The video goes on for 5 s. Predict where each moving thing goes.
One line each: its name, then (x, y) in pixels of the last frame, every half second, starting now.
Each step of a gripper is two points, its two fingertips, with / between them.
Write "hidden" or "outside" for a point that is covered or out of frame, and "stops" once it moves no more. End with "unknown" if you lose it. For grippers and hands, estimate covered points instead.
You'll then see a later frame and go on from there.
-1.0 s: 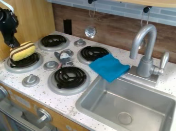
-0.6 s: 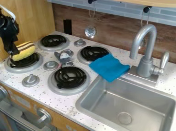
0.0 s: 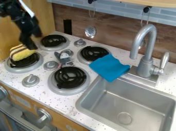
gray plush mouse toy: (64, 59) (64, 59) (64, 59) (66, 58) (66, 53) (66, 48) (65, 43) (60, 60) (51, 65) (42, 69) (40, 78)
black robot gripper: (34, 49)/(40, 36) (47, 55)/(53, 42) (56, 60)/(62, 49) (63, 62)/(71, 52) (63, 57)/(70, 48) (62, 52)/(69, 44) (62, 47)/(68, 40) (57, 64)/(64, 55) (48, 69)/(56, 60) (39, 73)/(47, 65) (36, 82)/(44, 74)

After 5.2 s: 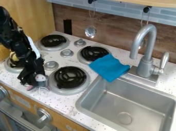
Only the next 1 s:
black robot gripper: (35, 85)/(43, 77) (34, 84)/(44, 70) (35, 60)/(44, 45)

